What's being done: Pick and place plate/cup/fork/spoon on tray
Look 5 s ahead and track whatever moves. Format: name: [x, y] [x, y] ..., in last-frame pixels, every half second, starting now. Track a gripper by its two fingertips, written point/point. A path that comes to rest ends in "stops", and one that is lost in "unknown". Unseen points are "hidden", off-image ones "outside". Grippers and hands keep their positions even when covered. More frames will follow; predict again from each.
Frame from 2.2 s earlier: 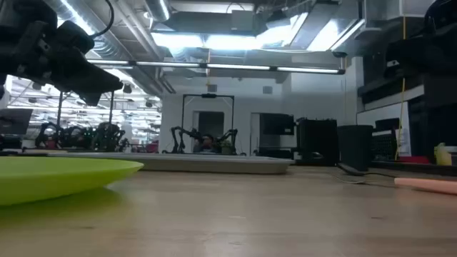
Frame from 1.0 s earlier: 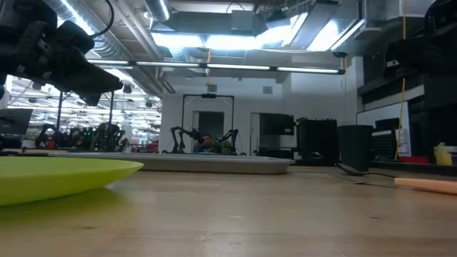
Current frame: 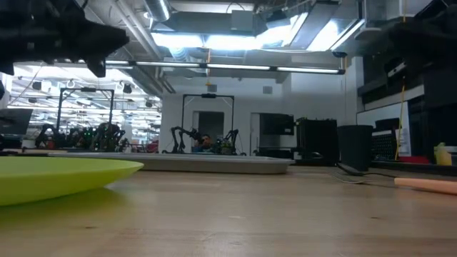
lime green plate: [14, 179] [14, 179] [14, 179] [14, 179] [14, 179] [14, 179] [16, 179] [18, 179] [18, 179] [16, 181] [75, 158]
robot's left gripper: [128, 38]/[125, 33] outside [94, 29]/[91, 23] [58, 110]/[58, 105] [48, 137]/[48, 131] [42, 150]/[41, 145] [44, 153]/[42, 148] [67, 149]/[67, 145] [57, 159]/[55, 156] [37, 162]/[34, 159] [77, 124]/[77, 124]
robot's right gripper: [391, 25]/[384, 31] outside outside outside outside/[400, 1] outside/[400, 1] outside/[400, 1] outside/[400, 1] outside/[400, 3] outside/[400, 3] [408, 2]/[399, 8]

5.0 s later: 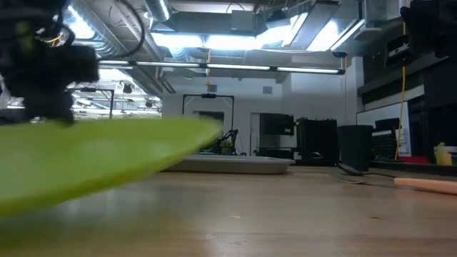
lime green plate: [75, 158] [201, 104] [187, 129] [183, 145] [181, 151] [179, 155] stops
robot's left gripper: [77, 124]/[77, 124] [148, 83]/[148, 83] [143, 108]/[143, 108] [138, 120]/[140, 118] [144, 112]/[146, 110] [145, 85]/[144, 79] [99, 137]/[100, 133] [125, 108]/[124, 103] [124, 108]/[122, 104] [127, 97]/[124, 94] [113, 82]/[109, 79]
robot's right gripper: [408, 2]/[399, 8] [408, 2]/[399, 8] [408, 2]/[399, 8] [408, 4]/[399, 10] [407, 6]/[398, 12] [407, 9]/[398, 15] outside/[372, 3] outside [340, 38]/[342, 39] [328, 77]/[330, 77] [324, 91]/[326, 90]

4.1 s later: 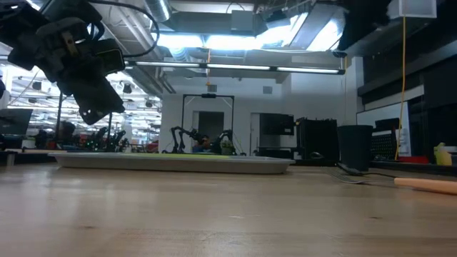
dark plastic cup: [355, 148] [355, 148] [355, 148] [355, 148] [356, 148] [355, 146] [342, 137] [253, 104] [249, 136] [250, 139] [252, 141]
robot's left gripper: [124, 108]/[123, 103] [118, 100]/[114, 97] [111, 81]/[107, 79] [108, 66]/[104, 64] [108, 66]/[104, 64] stops
robot's right gripper: [337, 45]/[339, 45] [327, 82]/[329, 82] [320, 93]/[323, 93] [344, 118]/[346, 117] [336, 119]/[339, 118] [349, 133]/[352, 131] [334, 128]/[334, 128] [247, 90]/[247, 90] [245, 120]/[245, 120] [244, 125]/[245, 125] [245, 120]/[246, 120]

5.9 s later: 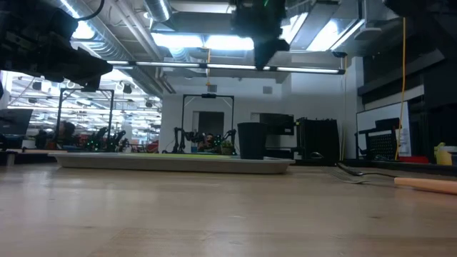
metal spoon: [377, 173] [377, 173] [377, 173] [378, 173] [378, 173] [329, 138] [258, 109] [245, 140] [260, 151] [261, 158] [260, 158]
robot's right gripper: [257, 65]/[258, 66] [336, 77]/[337, 77] [383, 154]/[386, 155] [364, 160]/[367, 160] [371, 174]/[374, 174] [341, 152]/[341, 152] [242, 90]/[242, 90] [244, 139]/[244, 139] [259, 144]/[259, 144] [259, 152]/[259, 152] [258, 154]/[258, 154]

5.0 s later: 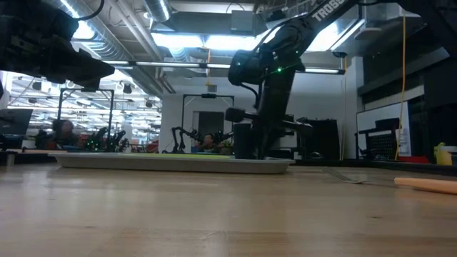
metal spoon: [260, 158] [262, 158] [264, 158] [263, 158] [262, 158] [260, 158] [260, 158] [259, 158] [253, 154] [247, 150] [243, 150]
robot's right gripper: [258, 154]/[258, 154] [262, 156]/[264, 156] [261, 154]/[264, 155] [259, 154]/[261, 154] [258, 153]/[260, 154] [258, 153]/[260, 154] [257, 153]/[259, 154] [260, 154]/[262, 155] [259, 154]/[264, 155] [252, 153]/[257, 154] [244, 143]/[249, 144]

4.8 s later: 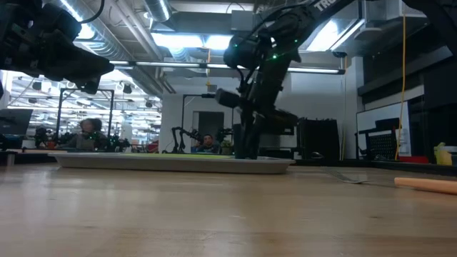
metal spoon: [243, 148] [243, 154] [247, 157] [256, 157] [260, 158] [262, 158] [262, 158] [262, 158] [264, 158] hidden hidden
robot's right gripper: [240, 137]/[245, 139] [239, 144]/[244, 145] [241, 152]/[245, 153] [243, 156]/[248, 157] [247, 157]/[252, 158] [250, 158]/[255, 158] [251, 156]/[256, 156] [253, 152]/[258, 152] [258, 154]/[263, 154] [269, 154]/[269, 154] [271, 156]/[271, 156]

